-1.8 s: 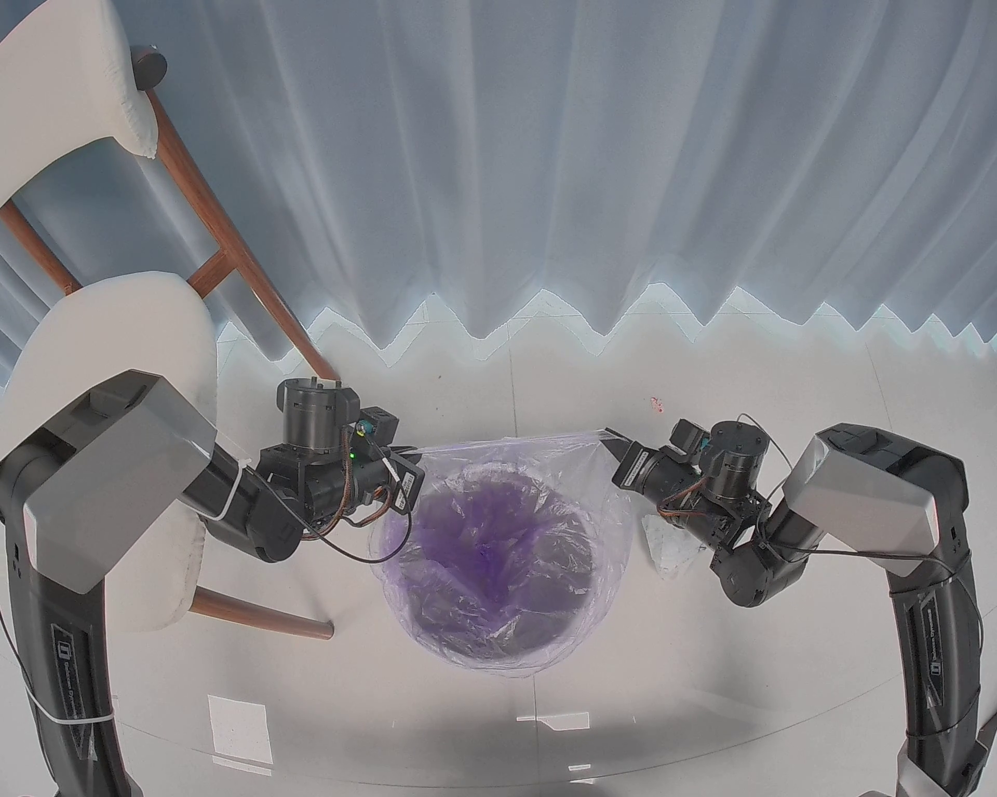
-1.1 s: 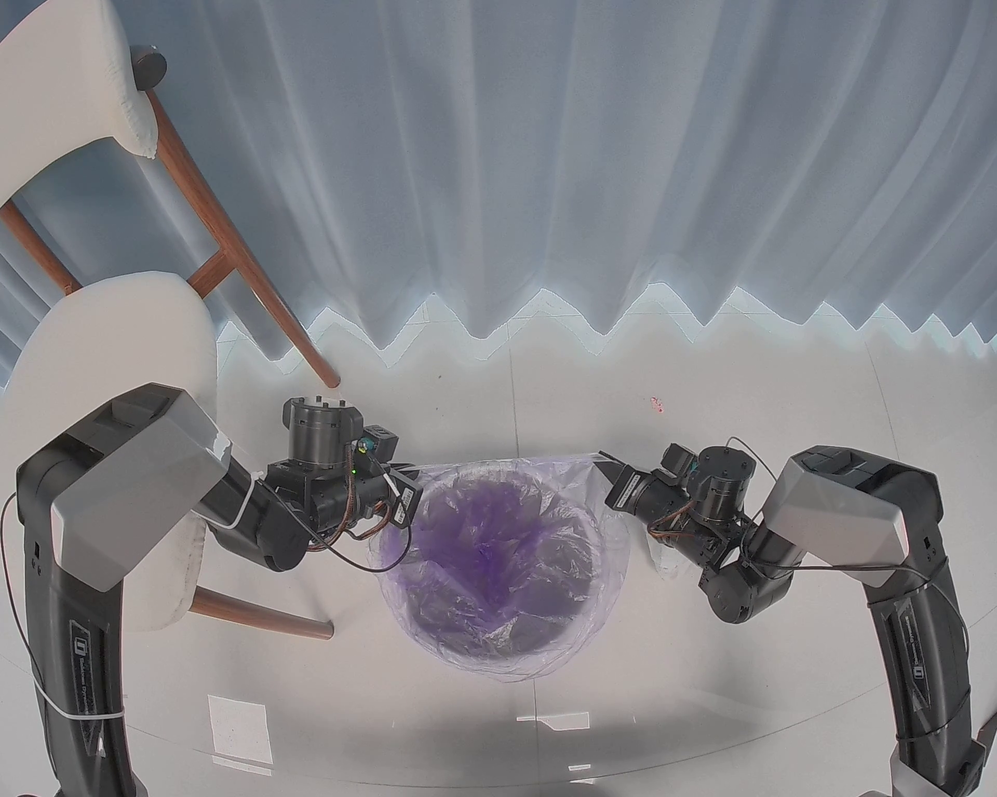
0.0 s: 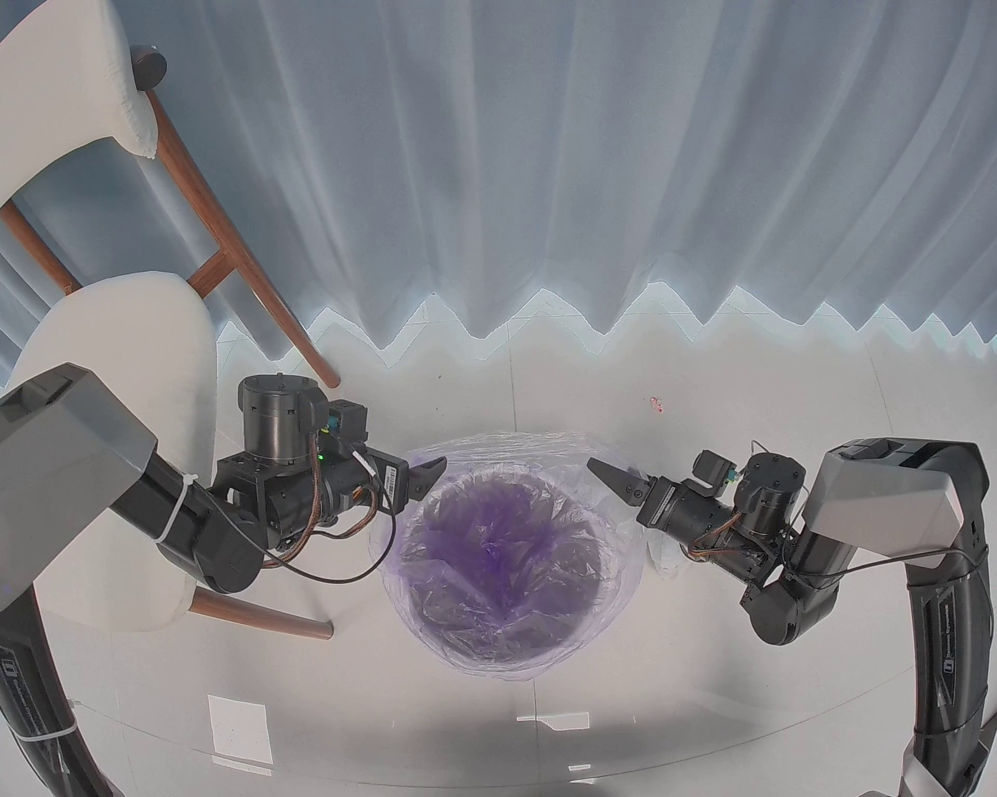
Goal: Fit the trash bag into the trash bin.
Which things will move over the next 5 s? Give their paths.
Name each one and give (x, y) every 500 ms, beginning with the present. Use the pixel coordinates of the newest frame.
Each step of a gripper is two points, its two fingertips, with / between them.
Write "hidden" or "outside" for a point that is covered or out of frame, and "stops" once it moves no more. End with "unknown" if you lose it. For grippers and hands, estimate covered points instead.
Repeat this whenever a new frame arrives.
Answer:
purple trash bag: (505, 554) (508, 542) (508, 475) (505, 445) (505, 444) (503, 444) (492, 458) stops
round trash bin: (500, 567) (500, 556) (503, 483) (502, 450) stops
crumpled white paper: (678, 540) (679, 532) (676, 483) (673, 462) stops
robot's left gripper: (366, 437)/(440, 462) (351, 389)/(428, 407) (349, 445)/(428, 466) (370, 474)/(447, 474) (394, 473)/(441, 472) (397, 488)/(401, 488) (369, 537)/(372, 537) (382, 557)/(385, 557) (392, 557)/(396, 557) (381, 561)/(408, 562) (342, 505)/(419, 514)
robot's right gripper: (592, 469)/(628, 479) (604, 422)/(637, 438) (599, 404)/(632, 420) (599, 409)/(635, 422) (595, 411)/(631, 424) (594, 413)/(630, 425) (594, 413)/(631, 425) (591, 425)/(630, 433) (589, 431)/(628, 439) (584, 440)/(624, 446) (577, 463)/(616, 471)

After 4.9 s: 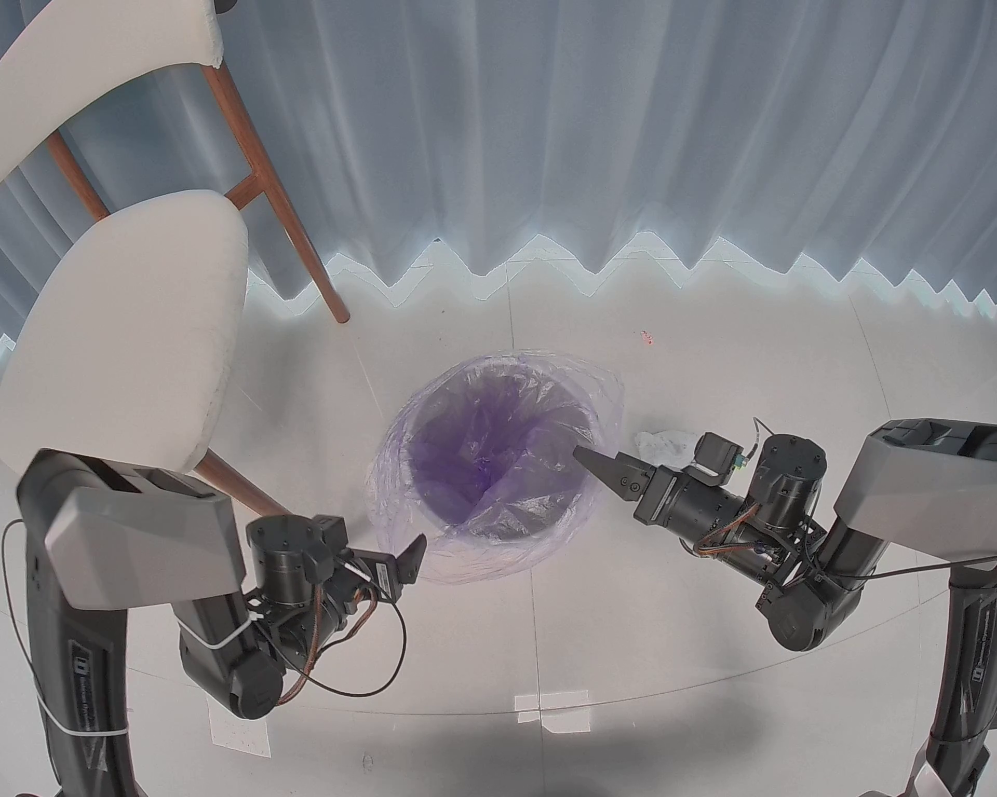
purple trash bag: (491, 465) (494, 456) (497, 402) stops
round trash bin: (498, 451) (500, 441) (500, 386) (502, 375) stops
crumpled white paper: (673, 461) (668, 453) (662, 413) stops
robot's left gripper: (345, 531)/(420, 539) (337, 394)/(422, 405) (325, 317)/(416, 324) (336, 331)/(427, 342) (343, 336)/(434, 348) (356, 348)/(448, 363) (358, 353)/(450, 369) (358, 355)/(449, 371) (362, 360)/(454, 377) (364, 365)/(456, 385) (368, 365)/(459, 384)
robot's right gripper: (578, 459)/(617, 465) (538, 525)/(579, 534) (530, 531)/(572, 541) (566, 448)/(607, 464) (565, 419)/(606, 436) (560, 414)/(599, 430) (584, 424)/(587, 425) (600, 434)/(603, 435) (601, 457)/(604, 458) (606, 470)/(608, 471) (596, 460)/(627, 476)

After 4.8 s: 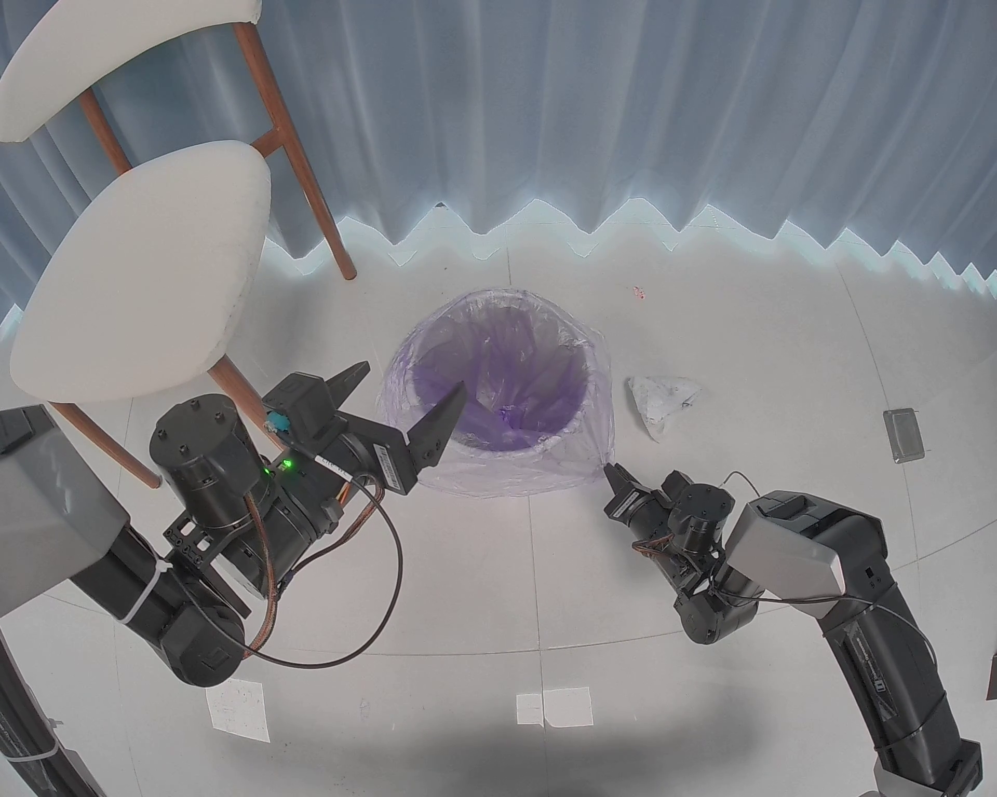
purple trash bag: (498, 395) (500, 395) (500, 409) (501, 419) (502, 437) (492, 483) (489, 511) stops
round trash bin: (502, 375) (502, 375) (500, 391) (501, 401) (502, 420) (492, 469) (489, 498) stops
crumpled white paper: (661, 405) (661, 405) (662, 416) (664, 423) (666, 436) (673, 488) (678, 520) stops
robot's left gripper: (367, 369)/(459, 389) (357, 341)/(446, 348) (338, 394)/(421, 411) (334, 403)/(417, 419) (314, 413)/(397, 432) (318, 410)/(402, 429) (378, 345)/(461, 333) (376, 368)/(464, 379) (354, 416)/(428, 455) (340, 405)/(409, 441) (346, 423)/(406, 458)
robot's right gripper: (606, 470)/(613, 472) (604, 460)/(634, 489) (597, 480)/(624, 511) (595, 486)/(622, 517) stops

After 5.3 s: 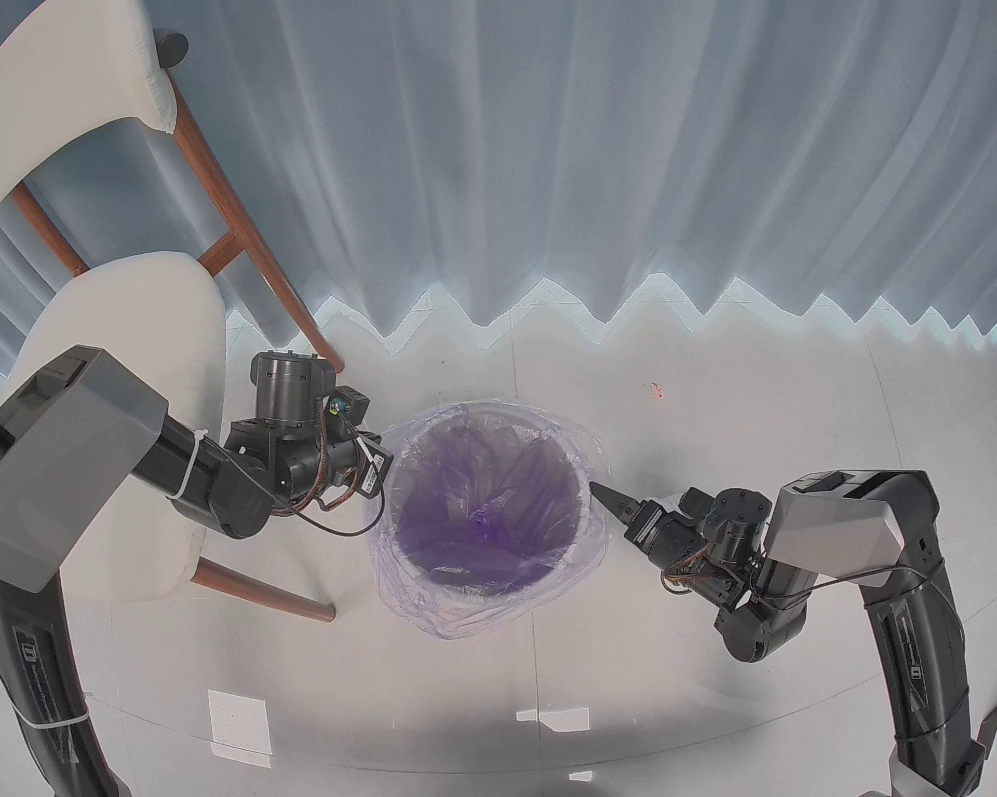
purple trash bag: (488, 515) (485, 515) (487, 516) (489, 519) (487, 521) (479, 519) (472, 513) (477, 512) (491, 517) (504, 518) (512, 519)
round trash bin: (488, 504) (486, 504) (489, 506) (490, 508) (489, 510) (486, 509) (481, 504) (484, 503) (489, 507) (502, 508) (513, 510)
robot's left gripper: (373, 439)/(377, 441) (357, 440)/(360, 442) (367, 456)/(370, 458) (372, 474)/(375, 475) (359, 469)/(384, 482) (326, 443)/(389, 476) (316, 431)/(381, 464) (312, 447)/(375, 479) (335, 459)/(396, 491) (346, 469)/(406, 502) (352, 462)/(415, 499)
robot's right gripper: (589, 493)/(618, 519) (589, 493)/(618, 520) (589, 493)/(618, 520) (588, 493)/(617, 519) (588, 493)/(617, 519) (588, 493)/(617, 519) (588, 492)/(617, 519) (587, 494)/(617, 519) (609, 460)/(632, 492) (649, 432)/(658, 474) (684, 447)/(668, 500)

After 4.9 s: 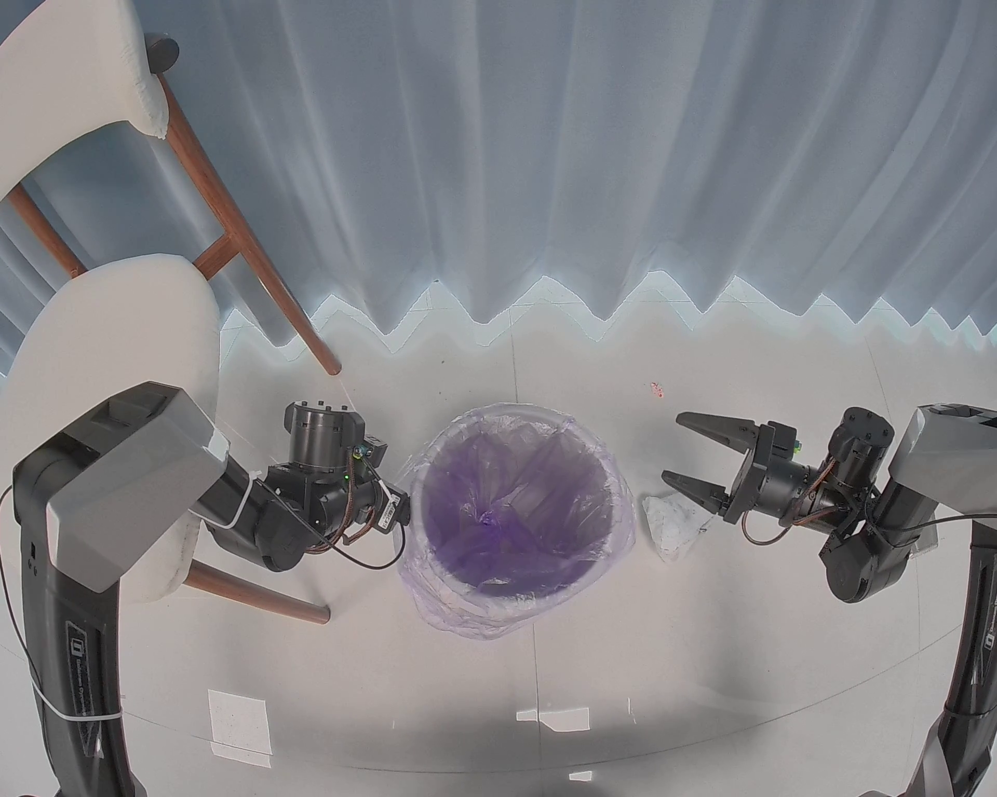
purple trash bag: (514, 518) (502, 523) (502, 523) (501, 513) (500, 489) (499, 465) (482, 443) (441, 424) (400, 406) (400, 431) (399, 501)
round trash bin: (516, 509) (502, 512) (502, 512) (502, 502) (502, 476) (502, 450) (483, 427) (438, 408) (393, 389) (393, 414) (389, 489)
crumpled white paper: (679, 525) (679, 525) (679, 525) (678, 517) (676, 498) (673, 478) (657, 461) (621, 446) (586, 431) (589, 451) (597, 509)
robot's left gripper: (354, 461)/(416, 497) (319, 448)/(384, 483) (340, 364)/(416, 400) (304, 335)/(400, 359) (210, 291)/(299, 292) (228, 311)/(310, 331) (223, 317)/(301, 331) (190, 318)/(256, 322) (160, 346)/(227, 346) (150, 368)/(216, 368) (150, 365)/(215, 365)
robot's right gripper: (679, 429)/(666, 483) (684, 473)/(670, 523) (680, 479)/(668, 527) (671, 501)/(661, 538) (660, 511)/(653, 518) (617, 380)/(623, 416) (604, 344)/(650, 377) (604, 435)/(662, 446) (596, 500)/(656, 499) (577, 541)/(637, 528) (577, 538)/(636, 527)

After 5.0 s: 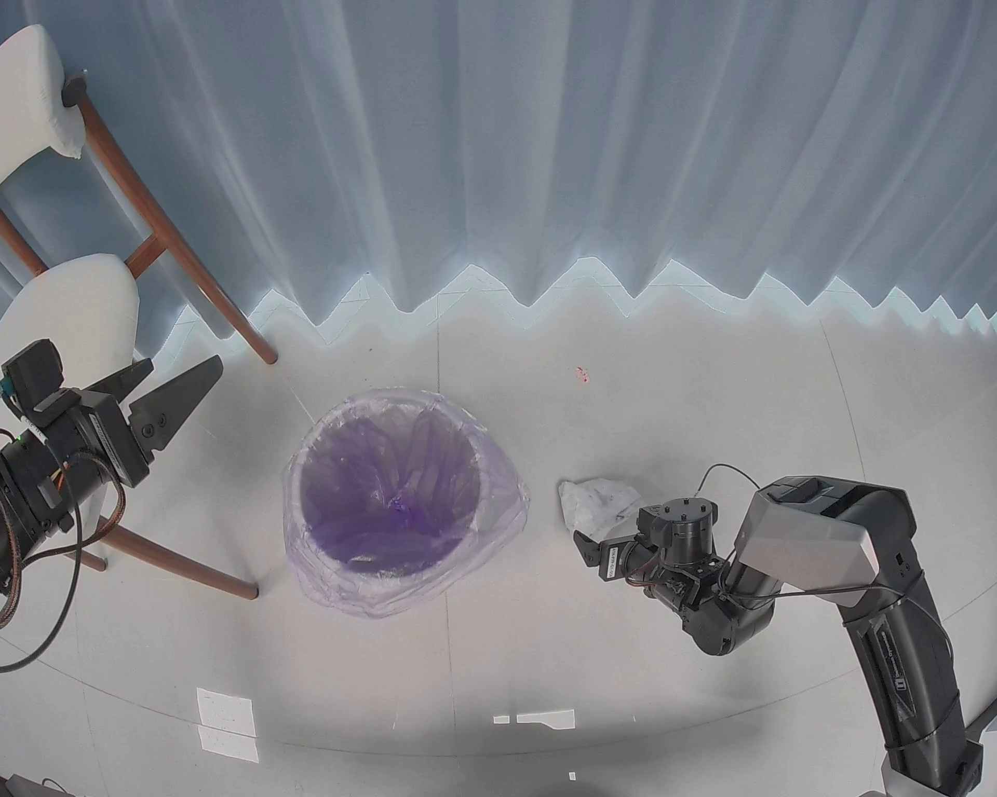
purple trash bag: (399, 501) (388, 567) (387, 571) (375, 562) (346, 534) (338, 524) (344, 526) (350, 527) (352, 528) (348, 526) (378, 526)
round trash bin: (389, 489) (379, 559) (377, 563) (363, 553) (333, 524) (324, 513) (330, 515) (336, 518) (338, 518) (334, 517) (366, 517)
crumpled white paper: (597, 509) (594, 565) (592, 569) (579, 562) (552, 540) (542, 525) (544, 514) (546, 504) (563, 459) (544, 365) (485, 393)
robot's left gripper: (150, 365)/(215, 365) (144, 344)/(209, 339) (142, 338)/(207, 330) (167, 320)/(218, 299) (163, 291)/(213, 264) (157, 312)/(208, 288) (158, 313)/(209, 290) (153, 288)/(202, 259) (157, 267)/(200, 226) (176, 285)/(220, 251) (206, 321)/(254, 305)
robot's right gripper: (577, 538)/(636, 527) (564, 550)/(622, 535) (558, 546)/(616, 534) (554, 537)/(612, 529) (546, 533)/(603, 524) (528, 540)/(585, 530) (534, 535)/(568, 529) (552, 518)/(557, 518) (581, 454)/(587, 455) (597, 311)/(603, 314) (482, 411)/(489, 410)

